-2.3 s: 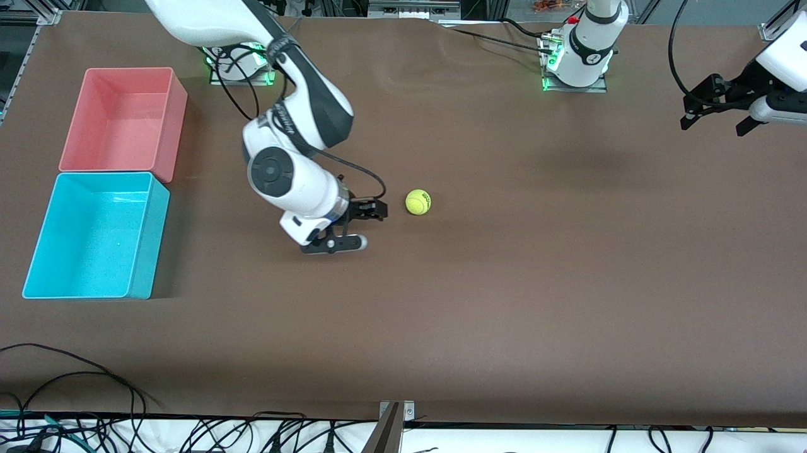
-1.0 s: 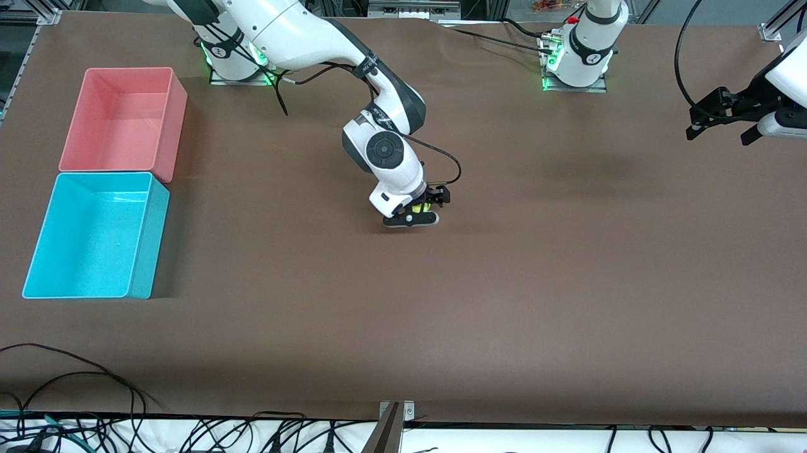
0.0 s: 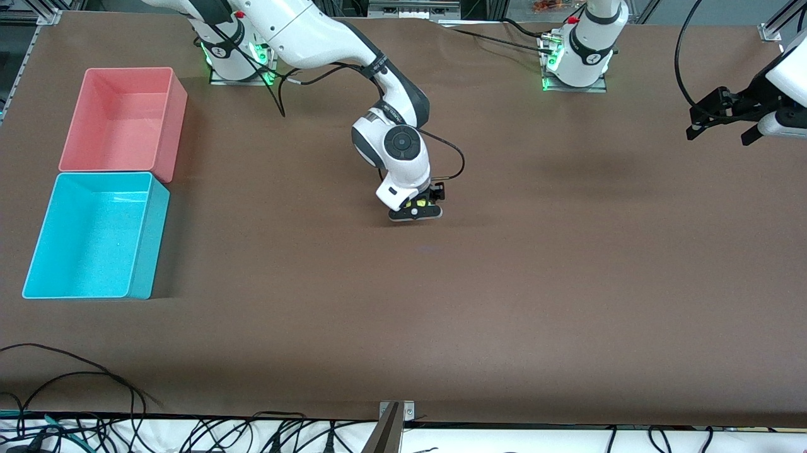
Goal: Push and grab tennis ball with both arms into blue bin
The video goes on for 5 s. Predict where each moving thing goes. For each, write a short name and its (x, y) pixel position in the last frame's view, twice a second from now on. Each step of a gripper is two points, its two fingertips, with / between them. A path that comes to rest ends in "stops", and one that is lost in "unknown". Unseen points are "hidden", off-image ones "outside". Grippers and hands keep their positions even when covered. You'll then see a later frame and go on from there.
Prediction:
yellow tennis ball: (417, 201) (411, 203) (347, 217) (283, 231) (215, 240) (143, 230) (95, 214) (88, 211) (90, 214) stops
robot's right gripper: (405, 204)/(433, 201) (401, 207)/(423, 206) (360, 211)/(384, 210) (280, 230)/(306, 226) (201, 239)/(228, 235) (128, 228)/(156, 221) (84, 214)/(111, 206) (79, 208)/(105, 200) (82, 217)/(107, 209) stops

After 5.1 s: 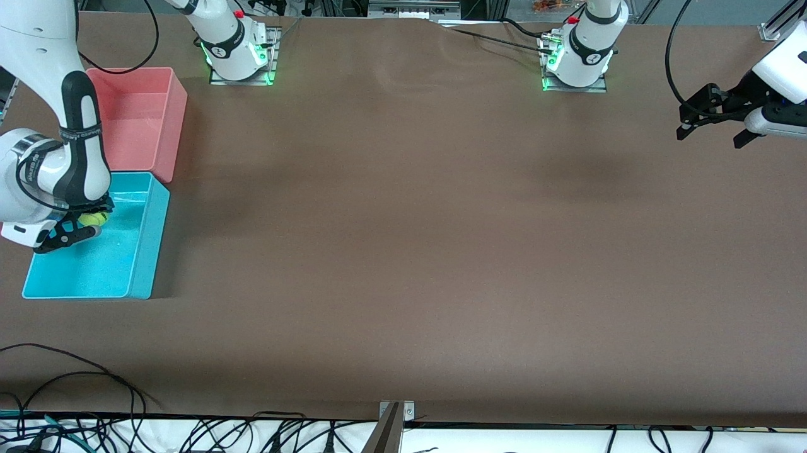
yellow tennis ball: (93, 216) (102, 219) (106, 219) (108, 219) stops
robot's right gripper: (84, 217)/(108, 209) (94, 221)/(117, 213) (97, 221)/(120, 214) (98, 220)/(121, 214) (90, 221)/(123, 211) (90, 222)/(124, 211) (89, 222)/(123, 212) (78, 223)/(112, 211) (62, 231)/(98, 218) (43, 237)/(81, 221) (12, 251)/(57, 235)

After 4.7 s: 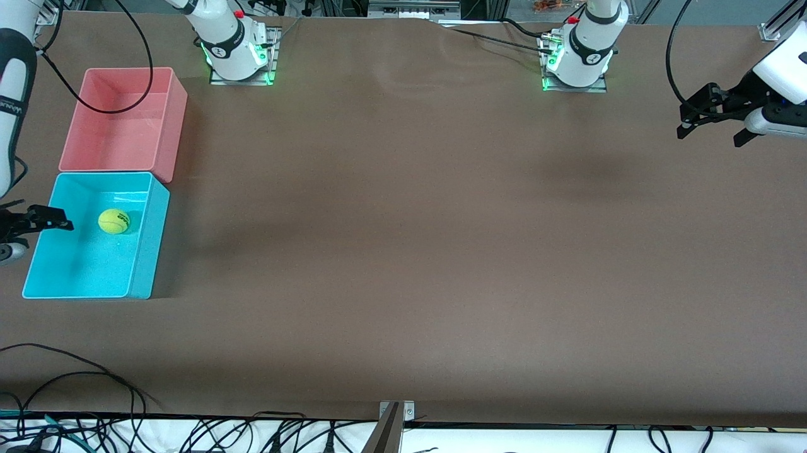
robot's right gripper: (28, 243)/(69, 227) (11, 252)/(57, 235) (9, 251)/(56, 237) (29, 254)/(76, 246) (38, 250)/(85, 248) (37, 234)/(83, 240) (50, 207)/(94, 213) (70, 190)/(115, 198) (68, 186)/(112, 195) (69, 181)/(113, 190) (65, 178)/(108, 187)

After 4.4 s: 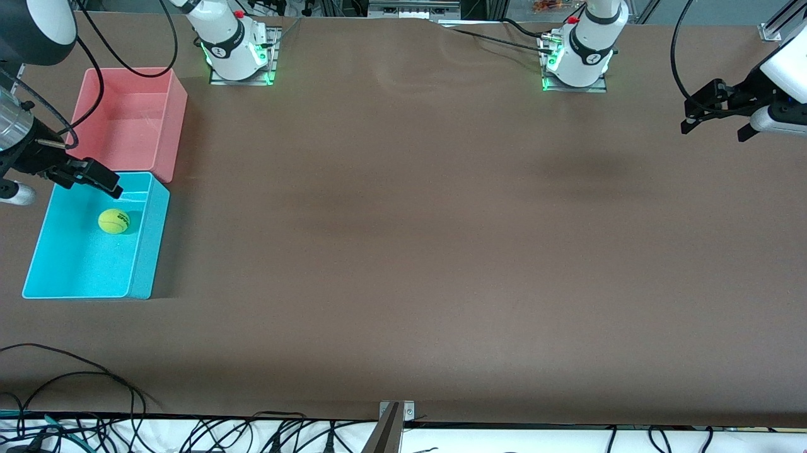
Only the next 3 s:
robot's right gripper: (72, 185)/(116, 193) (68, 178)/(111, 187) (58, 179)/(105, 183) (47, 178)/(97, 179) (40, 178)/(90, 178) (40, 175)/(90, 176) (33, 169)/(85, 171)

